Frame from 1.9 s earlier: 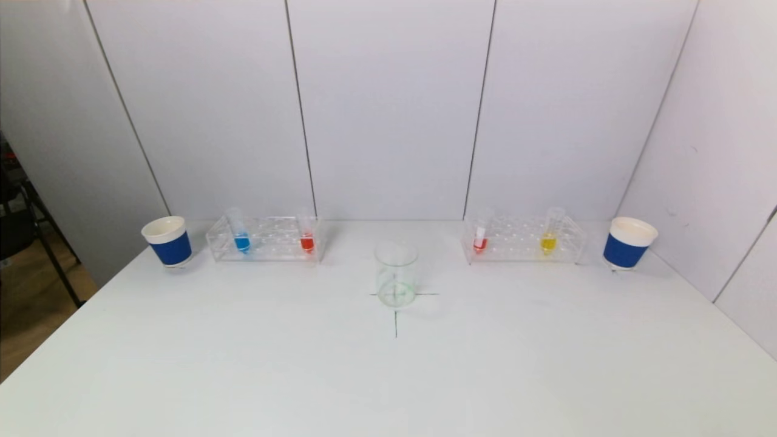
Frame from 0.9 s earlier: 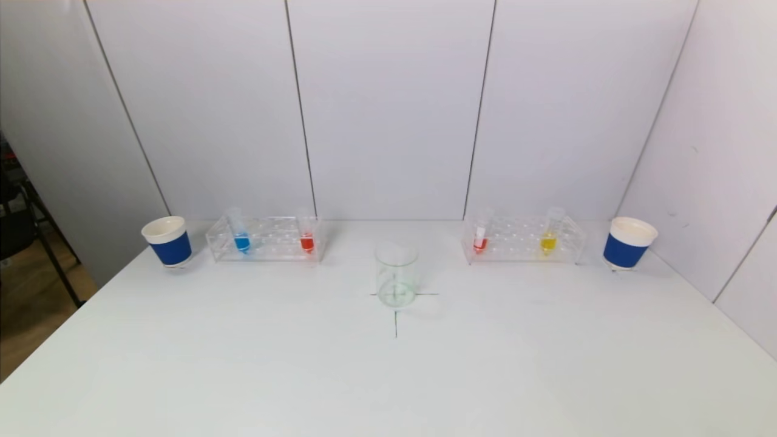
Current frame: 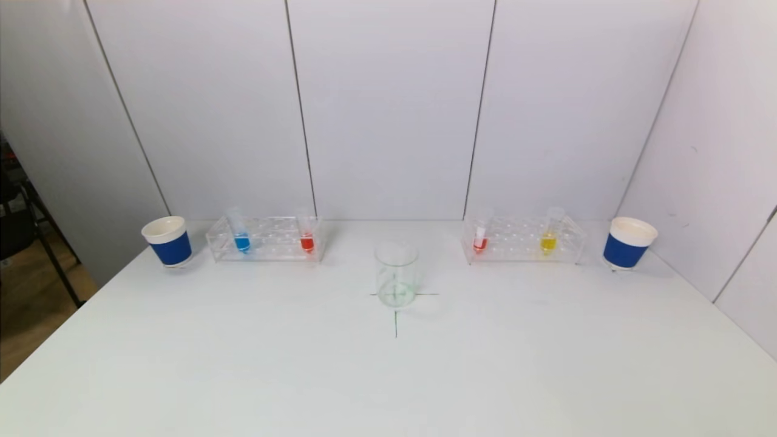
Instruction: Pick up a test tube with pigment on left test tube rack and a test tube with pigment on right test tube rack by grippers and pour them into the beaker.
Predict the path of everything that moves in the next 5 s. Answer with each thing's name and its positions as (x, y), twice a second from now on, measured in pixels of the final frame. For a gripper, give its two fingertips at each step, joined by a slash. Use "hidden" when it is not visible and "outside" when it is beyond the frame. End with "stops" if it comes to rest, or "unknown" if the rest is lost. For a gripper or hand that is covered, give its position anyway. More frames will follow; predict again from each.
robot's left gripper: outside outside outside/(24, 181) (33, 194)/(122, 197) (109, 206)/(178, 207) (151, 215)/(206, 219) (169, 221)/(219, 224) (181, 215)/(228, 219) (190, 212)/(235, 216) (195, 212)/(239, 216) (199, 212)/(242, 216)

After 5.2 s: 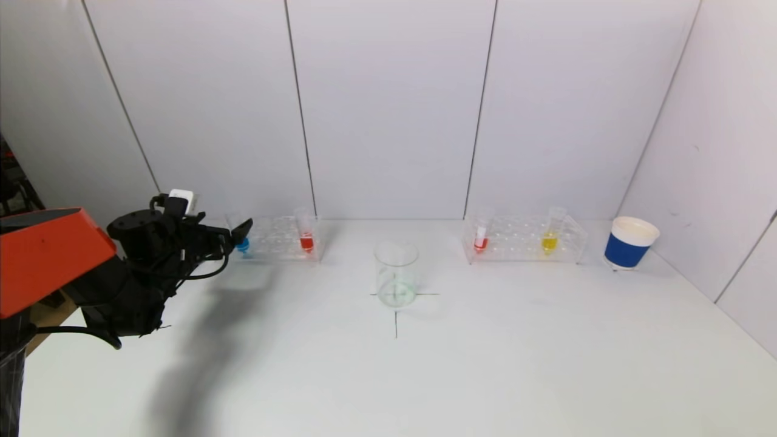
test tube with blue pigment: (239, 232) (239, 232) (239, 232) (239, 232) (239, 232) (239, 232) (239, 232) (239, 232) (239, 232) (237, 226) (233, 216)
robot's left gripper: (202, 211)/(245, 216) (206, 206)/(249, 211) (208, 207)/(250, 212) (208, 209)/(251, 214) (209, 209)/(251, 214) (209, 210)/(251, 214) (211, 210)/(253, 215) (224, 212)/(240, 214) (227, 213)/(237, 214) (226, 211)/(235, 212) (219, 197)/(228, 198)

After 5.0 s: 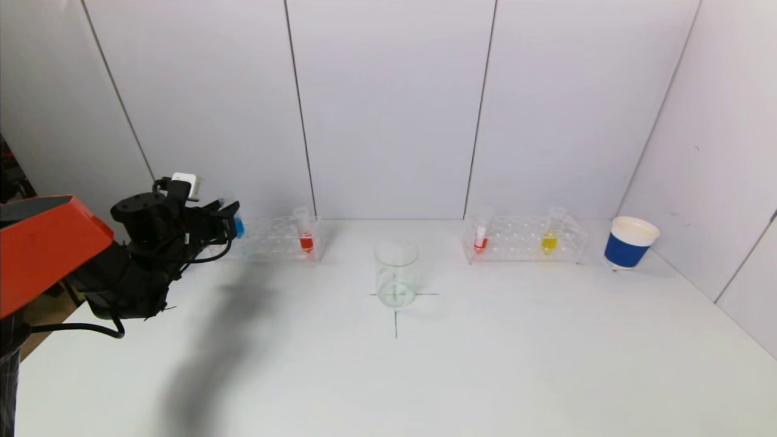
test tube with blue pigment: (233, 216) (222, 190) (210, 164) (227, 146) (268, 154) (311, 164) (343, 182) (364, 202) (372, 211) (376, 211) (380, 214)
robot's left gripper: (219, 197)/(228, 198) (208, 175)/(219, 176) (194, 137)/(205, 138) (213, 111)/(223, 114) (254, 103)/(260, 109) (311, 126)/(316, 135) (351, 148)/(355, 159) (372, 181)/(374, 192) (378, 195)/(379, 207) (378, 198)/(378, 210) (390, 200)/(390, 212)

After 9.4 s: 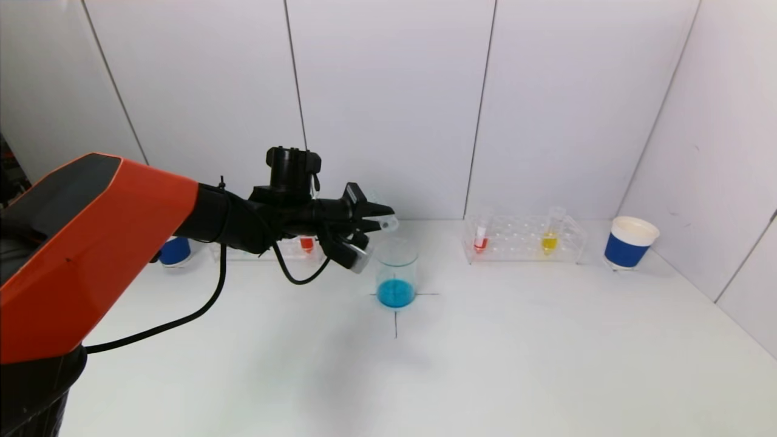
test tube with blue pigment: (382, 215) (379, 208) (376, 201) (353, 156) (281, 111) (197, 105) (143, 132) (122, 167) (131, 179) (139, 191) (146, 202)
robot's left gripper: (391, 207)/(386, 216) (390, 208)/(386, 217) (387, 198)/(383, 208) (367, 147)/(368, 161) (297, 70)/(306, 82) (191, 72)/(204, 78) (129, 99)/(144, 100) (108, 141)/(122, 141) (122, 161)/(134, 160) (131, 173)/(143, 173) (136, 178)/(148, 177)

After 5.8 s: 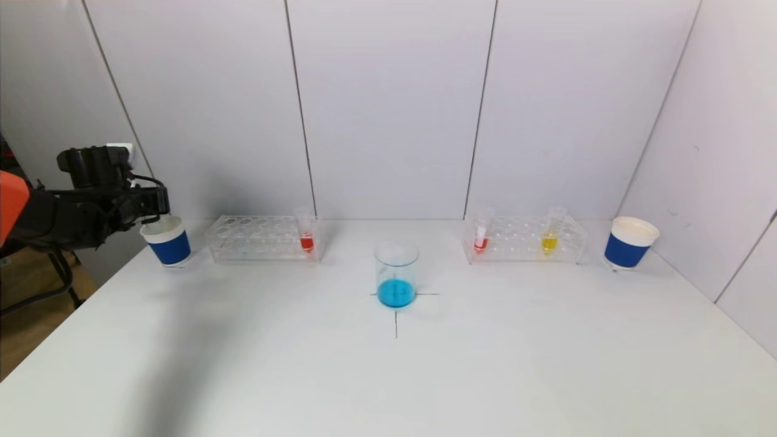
test tube with blue pigment: (153, 218) (154, 222) (156, 226) (159, 231) stops
robot's left gripper: (140, 191)/(152, 190) (142, 197)/(154, 196) (143, 197)/(154, 197) (137, 197)/(159, 195) (121, 199)/(173, 196) (117, 185)/(172, 182) (84, 179)/(152, 177) (15, 240)/(100, 240) outside/(59, 329) outside outside

